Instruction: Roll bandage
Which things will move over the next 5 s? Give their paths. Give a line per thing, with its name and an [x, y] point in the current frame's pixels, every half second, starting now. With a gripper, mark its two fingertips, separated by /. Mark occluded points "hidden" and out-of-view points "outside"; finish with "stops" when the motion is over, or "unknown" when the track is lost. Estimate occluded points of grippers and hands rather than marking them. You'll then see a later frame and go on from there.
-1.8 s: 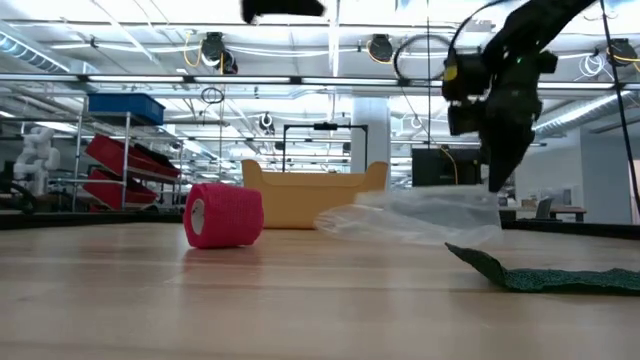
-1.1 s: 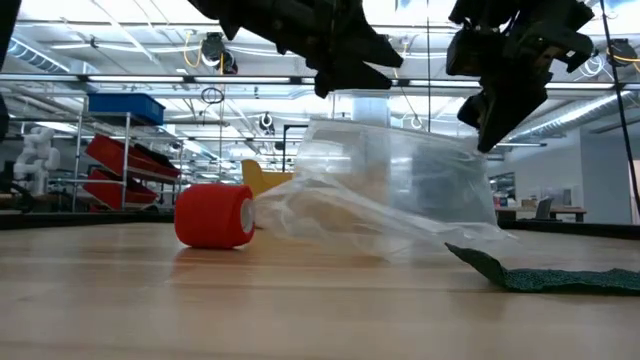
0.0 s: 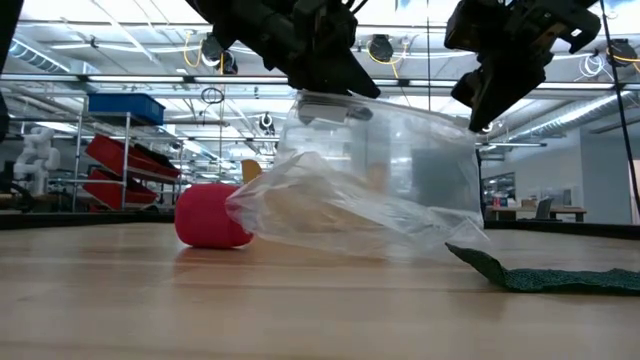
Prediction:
clear plastic zipper bag: [368, 178] [370, 176] [372, 132] [374, 88] [371, 91] [369, 95] [366, 98] [362, 102] [360, 103] [356, 104] [353, 101]
robot's left gripper: [372, 116]/[379, 96] [378, 105]/[379, 104] [399, 46]/[399, 46] outside outside outside outside outside outside outside outside
robot's right gripper: [473, 131]/[473, 131] [471, 131]/[471, 131] [502, 42]/[484, 64] [521, 17]/[492, 46] outside/[484, 18] outside/[465, 22] outside/[467, 13] outside/[468, 12] outside/[471, 10] [479, 4]/[479, 4] [479, 4]/[479, 4]

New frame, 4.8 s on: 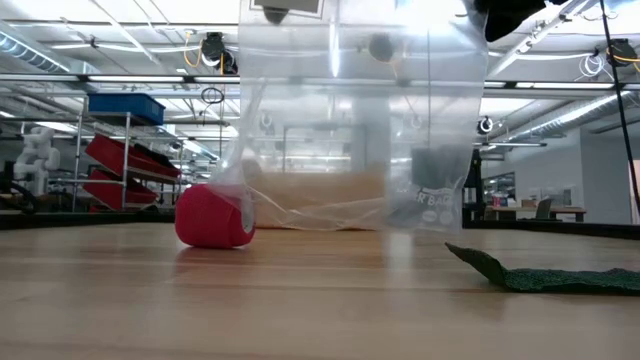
robot's left gripper: outside outside outside outside outside [456, 15]/outside [454, 15]/outside [462, 18]/outside [470, 19]/outside [465, 2]/outside [460, 9]/outside

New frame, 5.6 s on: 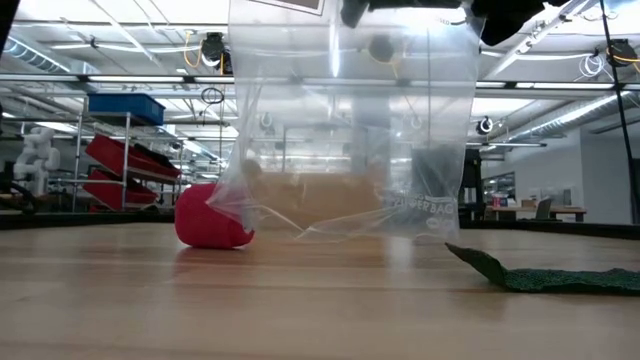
clear plastic zipper bag: [347, 105] [347, 105] [347, 105] [347, 106] [353, 113] [371, 127] [381, 133] [386, 135] [392, 138] stops
robot's left gripper: [464, 0]/outside [464, 1]/outside [464, 0]/outside outside outside [460, 5]/outside [441, 4]/outside [418, 9]/[421, 4] [393, 9]/[395, 3] [371, 10]/[373, 5] [333, 6]/[334, 0]

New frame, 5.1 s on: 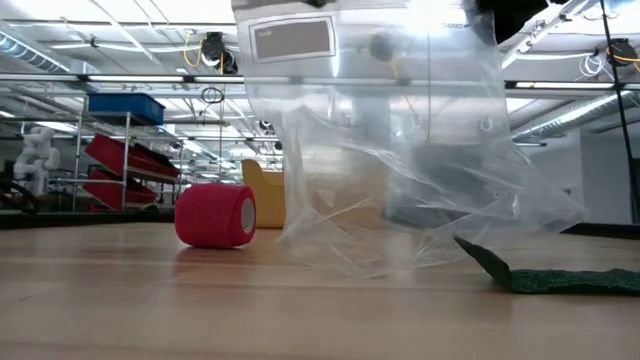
clear plastic zipper bag: [393, 135] [402, 139] [406, 138] [405, 139] [403, 137] [406, 137] [415, 136] [427, 134] [436, 132] [429, 130] [422, 129]
dark green bandage: [554, 277] [558, 276] [566, 274] [566, 276] [565, 279] [570, 279] [583, 277] [599, 275] [610, 275] [607, 278] [604, 281]
robot's left gripper: outside [278, 21]/[278, 15] [276, 12]/[276, 5] [308, 15]/outside [348, 5]/outside [343, 22]/outside [343, 22]/outside [348, 56]/[364, 36] [363, 41]/[378, 13] [360, 18]/outside [360, 20]/outside

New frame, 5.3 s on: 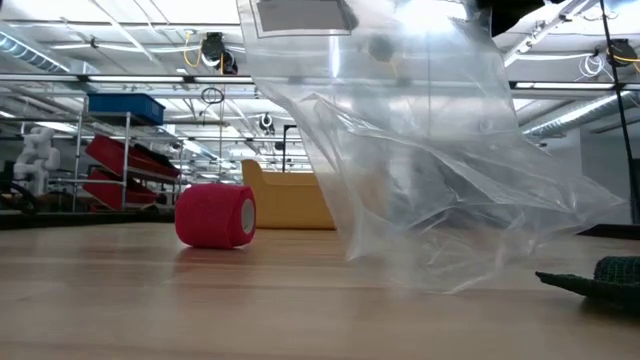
clear plastic zipper bag: [418, 128] [417, 129] [416, 130] [411, 133] [406, 136] [409, 138] [415, 142] [391, 137] [357, 129] [346, 127] [341, 122]
robot's left gripper: [361, 25]/outside [361, 19]/outside [364, 14]/outside [365, 12]/outside [361, 20]/outside [366, 37]/[381, 9] [365, 48]/[375, 31] [370, 45]/[370, 45] [342, 50]/[342, 50] [339, 43]/[339, 43] [338, 40]/[338, 40]
robot's right gripper: outside outside outside outside outside outside outside [457, 20]/[452, 23] outside [356, 17]/[355, 19] [358, 30]/[355, 35]

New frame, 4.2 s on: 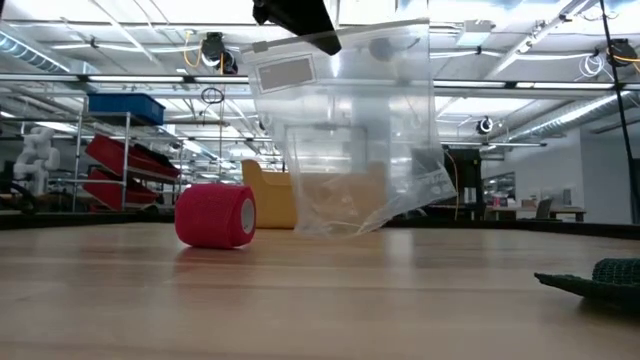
clear plastic zipper bag: [353, 127] [342, 127] [340, 118] [341, 116] [341, 116] [335, 115] [326, 112] [327, 108] [325, 91] [342, 90] [358, 89]
robot's left gripper: [340, 51]/[340, 51] [339, 40]/[339, 40] [336, 36]/[336, 36] [330, 34]/[330, 34] [329, 35]/[329, 35] [331, 33]/[332, 33] [332, 31]/[332, 31] [334, 30]/[334, 30] [353, 8]/[353, 8] [332, 27]/[332, 27] [327, 22]/[327, 22]
robot's right gripper: outside [351, 23]/[351, 25] [370, 52]/[367, 56] [367, 11]/[363, 9] [355, 11]/[351, 5] [354, 26]/[349, 20] [346, 41]/[341, 31] [371, 75]/[358, 59] [360, 64]/[354, 56] [365, 41]/[365, 41] [386, 4]/[386, 4]

